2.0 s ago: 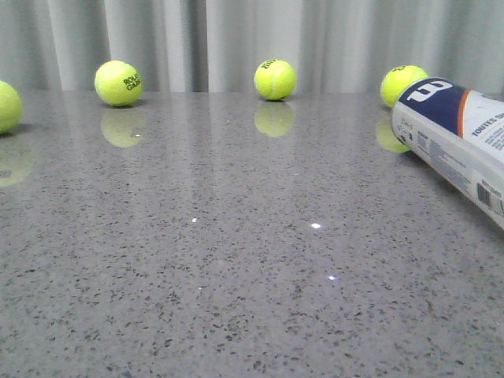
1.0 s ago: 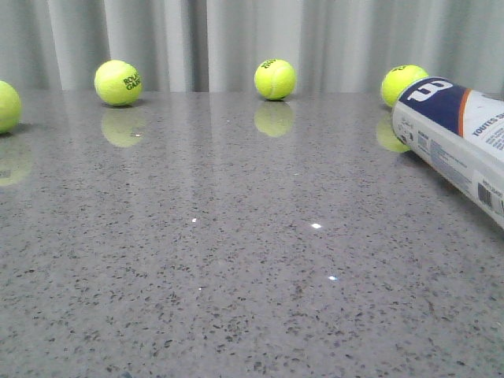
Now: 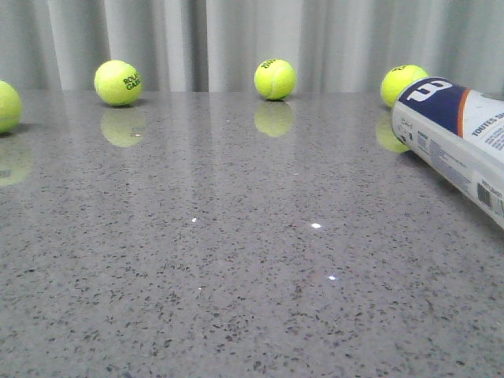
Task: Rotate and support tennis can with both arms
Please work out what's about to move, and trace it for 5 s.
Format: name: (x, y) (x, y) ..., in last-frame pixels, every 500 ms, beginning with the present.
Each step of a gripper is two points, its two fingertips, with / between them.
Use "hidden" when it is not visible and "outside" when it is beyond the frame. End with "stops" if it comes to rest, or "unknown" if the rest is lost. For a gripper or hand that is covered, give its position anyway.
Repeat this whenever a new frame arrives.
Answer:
white and blue tennis ball can: (469, 144) (469, 144) (471, 144) (476, 145) (454, 116) (345, 98) (294, 122) (285, 136) (284, 137) (283, 133) (280, 118)
robot's right gripper: outside outside (469, 75)/outside (453, 131)/outside (419, 98)/(479, 108) (304, 87)/(323, 73) (277, 128)/(276, 103) (275, 147)/(274, 121) (274, 156)/(273, 124) (263, 110)/(269, 78) outside

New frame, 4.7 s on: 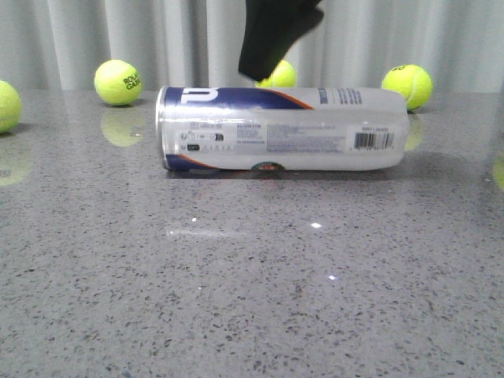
white and blue tennis ball can: (282, 129) (278, 111) (278, 111) (277, 112) (278, 117) (281, 127) (283, 136) (281, 128) (279, 118) (277, 105) (277, 106)
robot's right gripper: (252, 51)/(271, 30) outside outside outside outside outside outside stops

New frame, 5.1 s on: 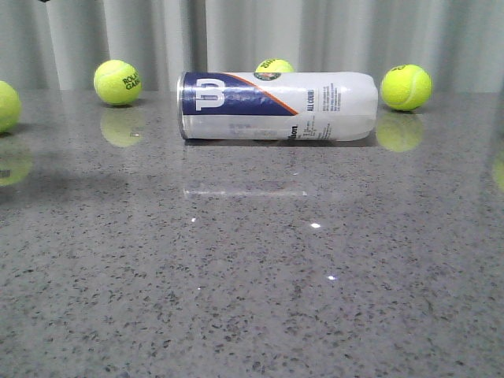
white and blue tennis ball can: (277, 106) (280, 119) (282, 121) (282, 108) (274, 64) (223, 15) (189, 37) (188, 71) (192, 62) (176, 67) (180, 68)
robot's left gripper: outside/(17, 0) (108, 86)/(140, 43) (199, 121)/(223, 79) (226, 70)/(228, 65) (209, 7)/(211, 2) outside outside outside outside outside outside

